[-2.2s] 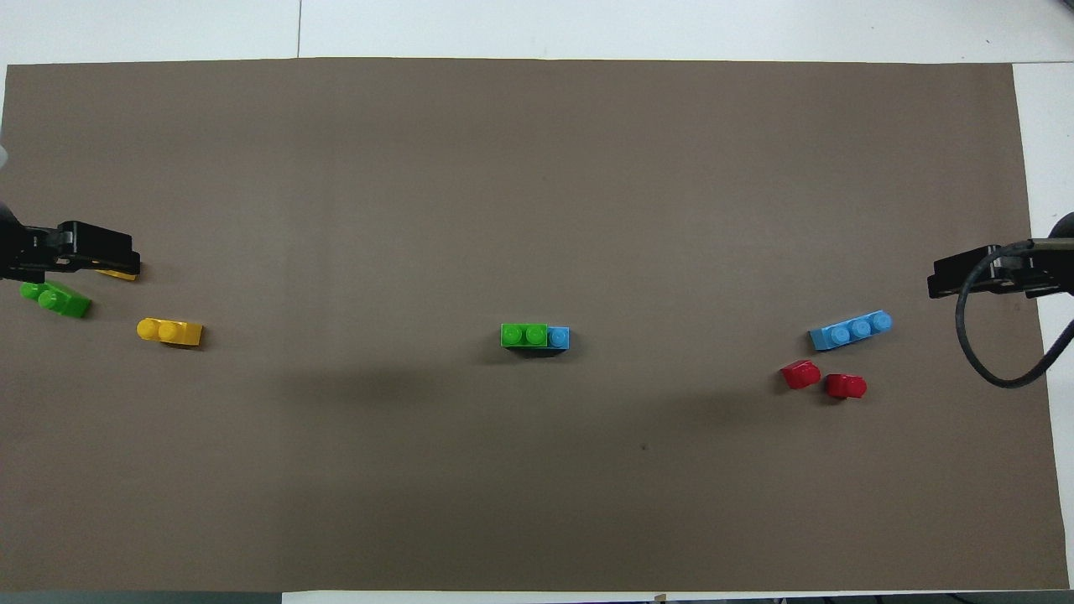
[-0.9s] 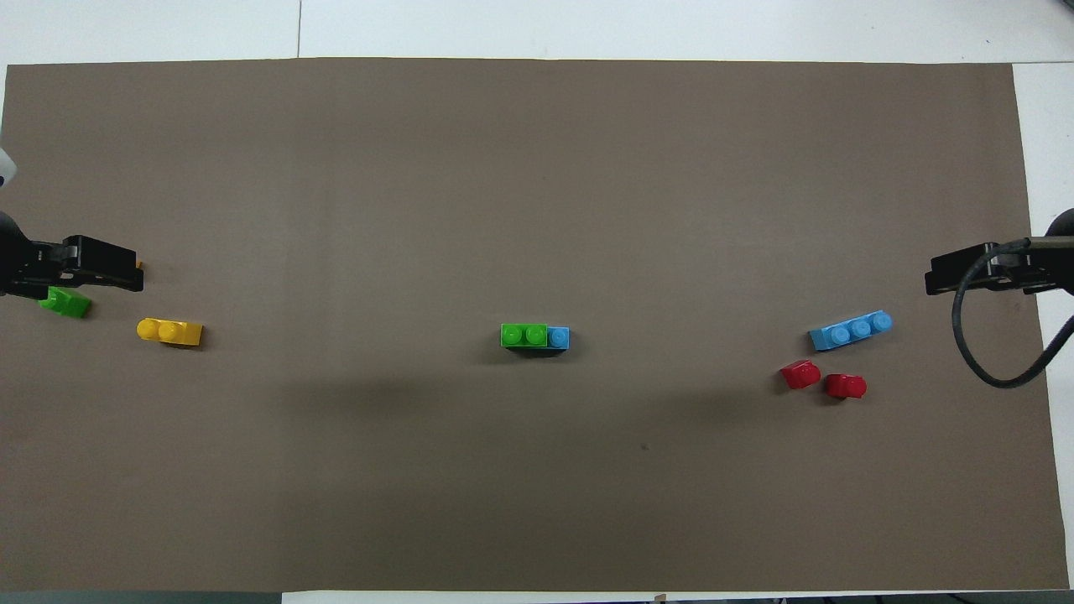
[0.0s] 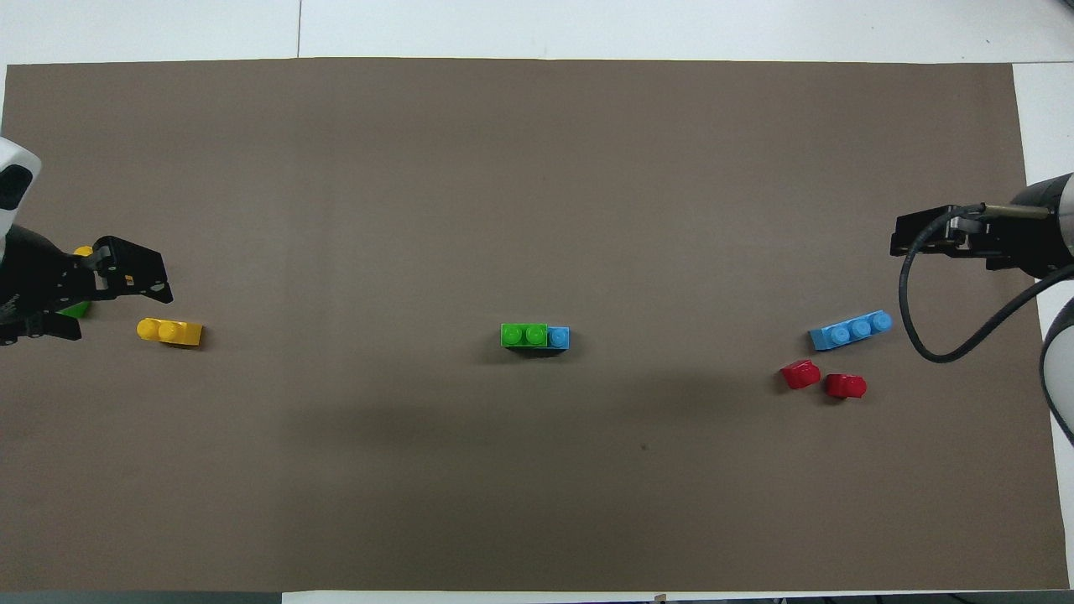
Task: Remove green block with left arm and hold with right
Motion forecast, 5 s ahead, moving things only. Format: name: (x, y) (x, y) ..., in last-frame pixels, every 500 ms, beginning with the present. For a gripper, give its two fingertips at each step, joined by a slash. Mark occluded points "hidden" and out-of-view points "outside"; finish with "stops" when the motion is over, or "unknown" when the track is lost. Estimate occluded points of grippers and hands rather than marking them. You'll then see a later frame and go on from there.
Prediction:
robot's left gripper: (181, 289)/(98, 333) (253, 304)/(184, 367) (313, 291)/(280, 374) (376, 300)/(367, 384) (443, 327)/(447, 404) (495, 332)/(503, 402) (507, 328)/(518, 395) (507, 316)/(518, 379) stops
robot's right gripper: (968, 265)/(882, 249) (898, 310)/(829, 265) (864, 333)/(804, 275) (823, 362)/(776, 295) (782, 341)/(757, 269) (690, 338)/(681, 267) (669, 353)/(664, 284) (627, 349)/(623, 283) (605, 361)/(598, 297) (592, 369)/(585, 307) (570, 368)/(565, 308)

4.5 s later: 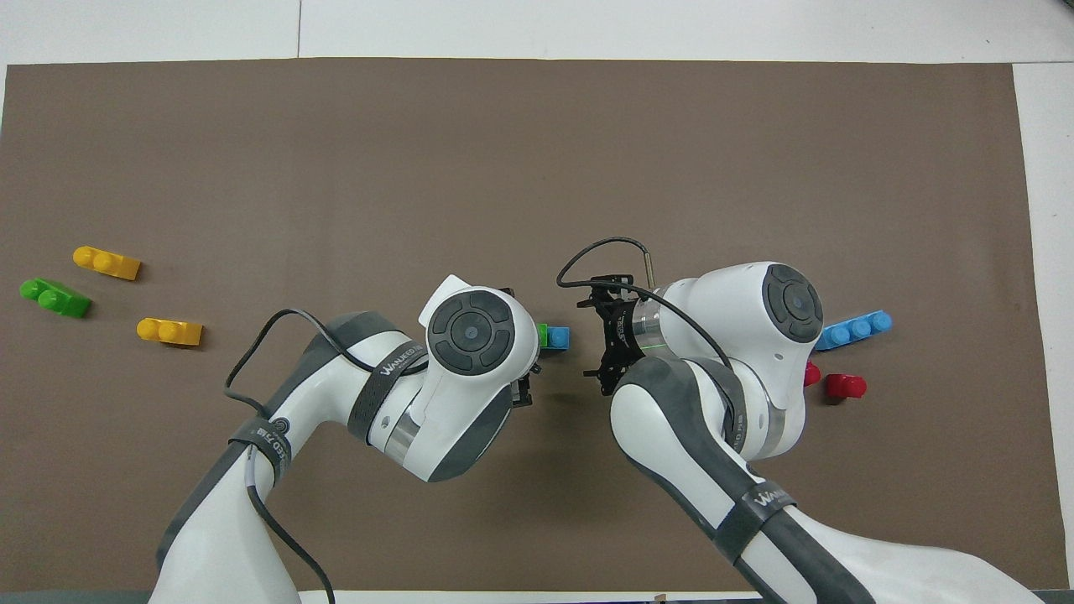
green block: (525, 336) (525, 336) (525, 336) (525, 336) (525, 336) (524, 336) (519, 334) (489, 324) (411, 300) (316, 282) (225, 275)
blue block: (535, 339) (535, 339) (535, 339) (535, 339) (535, 339) (535, 339) (535, 338) (536, 334) (571, 311) (674, 284) (776, 280)
robot's left gripper: (510, 316)/(521, 376) (511, 316)/(521, 377) (510, 315)/(520, 376) (510, 315)/(520, 376) (511, 314)/(520, 374) (513, 323)/(517, 361) (512, 325)/(515, 347) (477, 307)/(481, 331) (393, 284)/(393, 308) (289, 259)/(284, 283) (213, 260)/(203, 283)
robot's right gripper: (591, 369)/(584, 307) (570, 368)/(565, 308) (568, 364)/(564, 310) (563, 353)/(561, 322) (561, 348)/(560, 327) (561, 347)/(560, 326) (561, 347)/(560, 325) (561, 345)/(560, 324) (600, 316)/(597, 293) (751, 283)/(745, 260) (803, 286)/(797, 264)

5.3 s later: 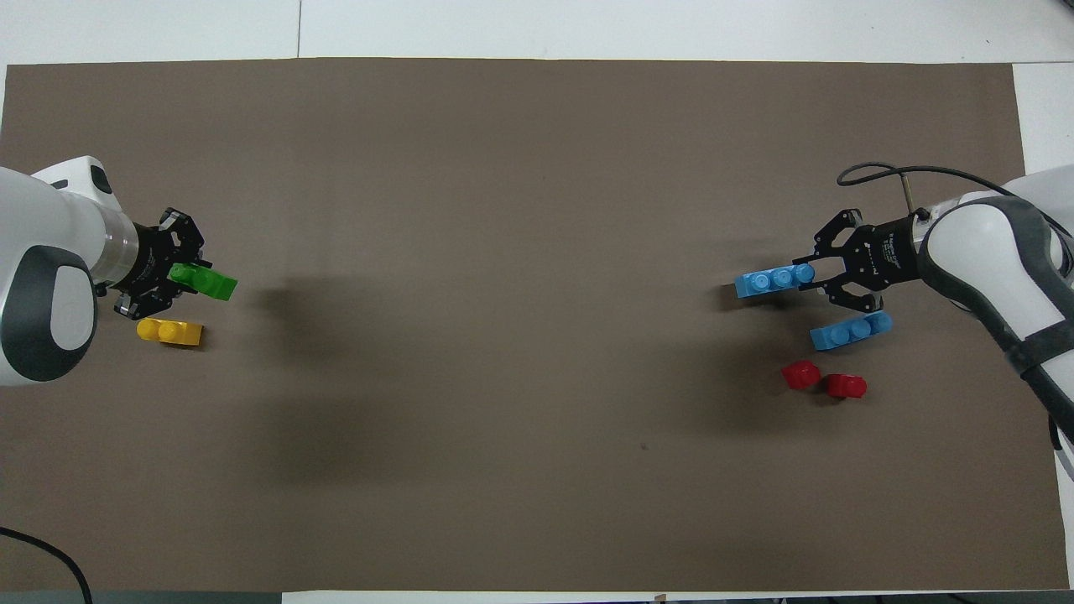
robot's left gripper: (196, 260)/(184, 281) (206, 251)/(196, 270) (201, 249)/(192, 268) (195, 247)/(185, 267) (193, 228)/(168, 278) (171, 220)/(136, 273) (152, 232)/(92, 274) (135, 273)/(56, 295) (128, 310)/(40, 326) (118, 319)/(26, 333) (116, 324)/(22, 337)
robot's right gripper: (802, 284)/(797, 263) (820, 285)/(815, 264) (819, 287)/(813, 258) (836, 292)/(823, 233) (910, 283)/(867, 229) (987, 265)/(915, 238) (1000, 267)/(913, 262) (1009, 266)/(926, 263) (1017, 266)/(935, 262) (1028, 265)/(944, 261) (1029, 265)/(944, 261)

